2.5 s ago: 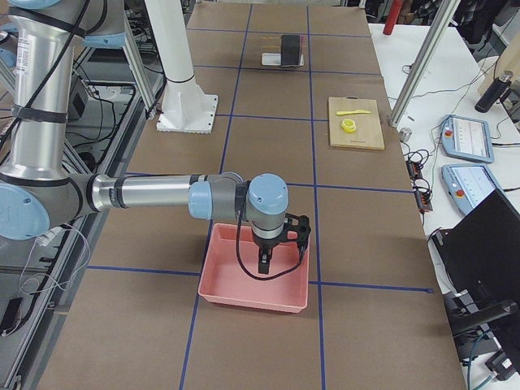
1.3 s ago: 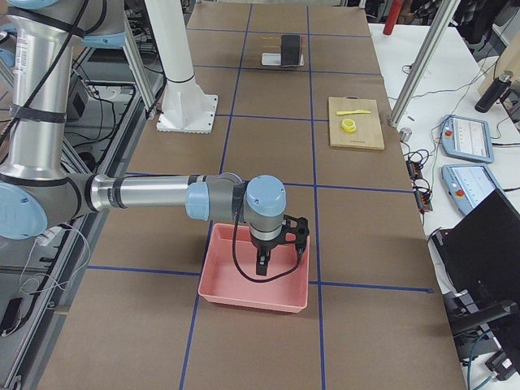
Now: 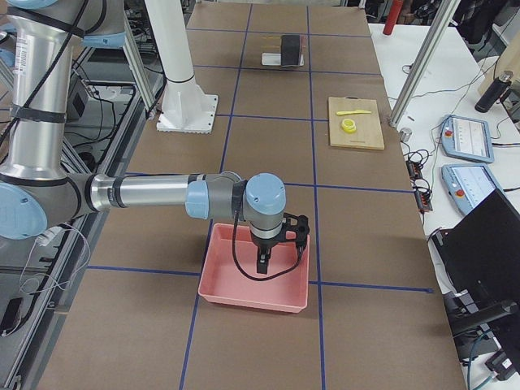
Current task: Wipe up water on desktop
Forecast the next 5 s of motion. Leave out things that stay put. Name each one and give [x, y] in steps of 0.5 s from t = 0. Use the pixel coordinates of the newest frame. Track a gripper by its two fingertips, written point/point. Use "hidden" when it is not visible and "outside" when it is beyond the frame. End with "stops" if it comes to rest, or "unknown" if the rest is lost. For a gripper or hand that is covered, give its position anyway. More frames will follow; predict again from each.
robot's left gripper: outside outside outside outside outside [293, 6]/[298, 9] [289, 26]/[294, 30] [288, 32]/[292, 36] [289, 35]/[292, 37] stops

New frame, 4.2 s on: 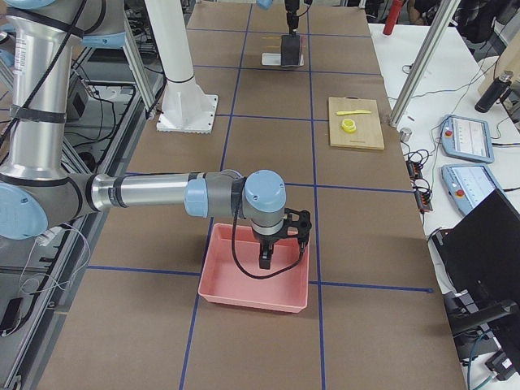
dark gray cloth: [291, 50] [291, 48] [291, 46] [291, 44] [297, 36] [303, 28] [308, 23] [306, 41] [303, 60] [300, 78] [296, 87]
robot's left gripper: [290, 36]/[292, 38] [290, 37]/[292, 38] [291, 38]/[291, 38] [291, 33]/[291, 33] [295, 13]/[295, 13] [304, 5]/[304, 5] [313, 11]/[314, 10] [313, 37]/[314, 37] [306, 55]/[306, 55] [302, 66]/[303, 66] [301, 75]/[301, 75]
robot's right gripper: [271, 233]/[267, 262] [271, 232]/[267, 261] [271, 231]/[267, 260] [271, 231]/[267, 260] [275, 224]/[274, 253] [281, 208]/[283, 236] [295, 180]/[303, 205] [296, 138]/[311, 158] [289, 103]/[304, 119] [281, 90]/[296, 103] [274, 90]/[290, 101]

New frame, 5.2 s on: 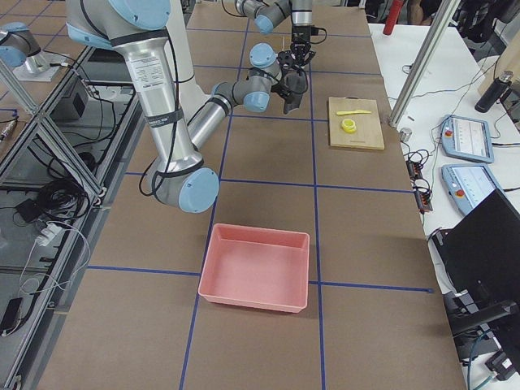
dark gray cloth: [294, 91] [289, 95] [284, 98] [283, 101] [282, 102] [282, 103] [282, 103] [288, 112] [294, 126] [299, 157] [304, 187]
robot's left gripper: [298, 77]/[299, 77] [290, 81]/[291, 82] [287, 83]/[288, 83] [284, 85]/[285, 85] [284, 86]/[284, 86] [284, 87]/[284, 87] [284, 86]/[284, 86] [283, 80]/[293, 81] [290, 59]/[306, 62] [298, 41]/[310, 45] [301, 32]/[309, 37]
robot's right gripper: [273, 90]/[288, 102] [272, 91]/[287, 102] [275, 93]/[285, 101] [277, 95]/[283, 99] [278, 96]/[282, 99] [279, 98]/[281, 99] [279, 98]/[280, 99] [282, 99]/[283, 100] [294, 112]/[295, 113] [304, 144]/[304, 144] [306, 178]/[307, 178]

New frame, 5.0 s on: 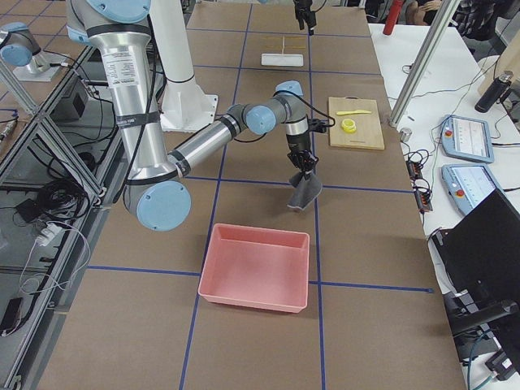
dark gray cloth: [305, 190] [294, 193] [279, 188] [253, 168] [247, 160] [253, 165] [262, 180] [266, 187] [271, 193] [274, 199] [246, 186]
robot's left gripper: [301, 31]/[309, 37] [302, 18]/[307, 26] [306, 5]/[309, 15] outside/[311, 11] outside/[307, 9] outside/[294, 7] stops
robot's right gripper: [306, 179]/[306, 180] [291, 186]/[292, 186] [273, 176]/[273, 177] [248, 155]/[248, 156] [241, 145]/[241, 145] [259, 156]/[259, 156] [279, 180]/[279, 180] [302, 199]/[302, 199] [303, 198]/[303, 199] [272, 192]/[273, 192] [243, 180]/[243, 180]

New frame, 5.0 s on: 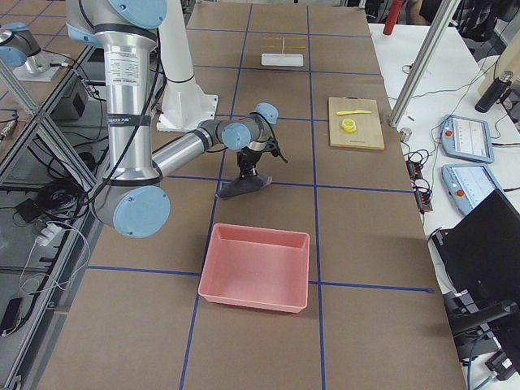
dark gray cloth: [244, 185] [254, 193] [265, 200] [291, 195] [321, 186] [307, 204] [281, 228] [262, 249] [259, 258] [257, 267] [257, 267]
robot's left gripper: outside/[294, 4] outside/[293, 3] outside/[293, 2] outside outside outside outside/[286, 5] stops
robot's right gripper: [241, 179]/[242, 179] [251, 183]/[251, 183] [280, 197]/[280, 198] [309, 189]/[309, 189] [330, 177]/[331, 177] [326, 177]/[326, 177] [296, 215]/[296, 216] [266, 239]/[266, 241] [266, 234]/[270, 254] [280, 240]/[287, 268] [287, 243]/[290, 271]

